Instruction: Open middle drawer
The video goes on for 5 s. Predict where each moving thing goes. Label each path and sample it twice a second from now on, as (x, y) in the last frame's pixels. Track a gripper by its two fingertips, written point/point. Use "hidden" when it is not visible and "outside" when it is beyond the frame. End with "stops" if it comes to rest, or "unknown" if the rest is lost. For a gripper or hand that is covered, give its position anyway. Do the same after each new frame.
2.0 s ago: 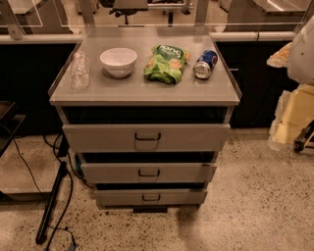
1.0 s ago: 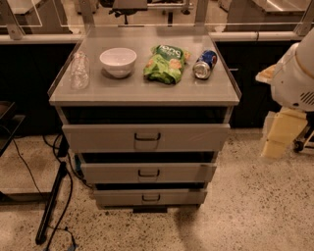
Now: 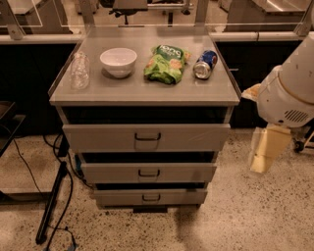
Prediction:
robot gripper: (242, 95)/(256, 172) (230, 109)/(243, 183) (218, 122)/(230, 195) (207, 134)/(218, 204) (198, 145)/(207, 211) (189, 156)/(197, 220) (181, 170)/(186, 231) (170, 179)/(174, 235) (166, 180)/(167, 236) (162, 179)/(160, 230) (157, 178)/(154, 225)

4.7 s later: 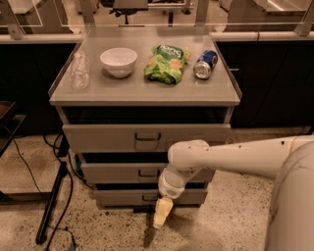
grey drawer with black handle: (149, 172) (149, 172) (149, 172) (149, 172) (149, 172) (149, 173) (148, 176) (148, 176) (148, 177) (148, 178) (148, 180)
robot gripper: (160, 179)/(157, 227) (156, 177)/(152, 223) (152, 175)/(147, 219) (149, 174)/(143, 215) (148, 174)/(142, 214) (148, 175)/(142, 215) (149, 180)/(143, 219) (148, 180)/(142, 219) (148, 181)/(142, 221) (148, 183)/(142, 224) (148, 187)/(143, 228)

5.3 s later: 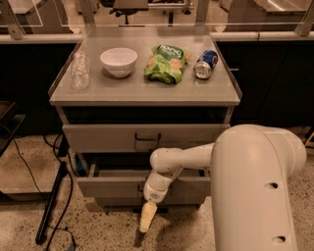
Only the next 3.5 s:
grey drawer with black handle: (148, 181) (148, 183) (148, 185) (148, 188) (148, 192) (148, 195) (149, 200) (149, 201)
robot gripper: (149, 189)/(143, 231) (149, 193)/(144, 234) (150, 198)/(145, 240) (151, 205)/(146, 249) (152, 215)/(149, 249) (153, 222)/(151, 249) (156, 233)/(156, 249) (156, 235)/(156, 249)

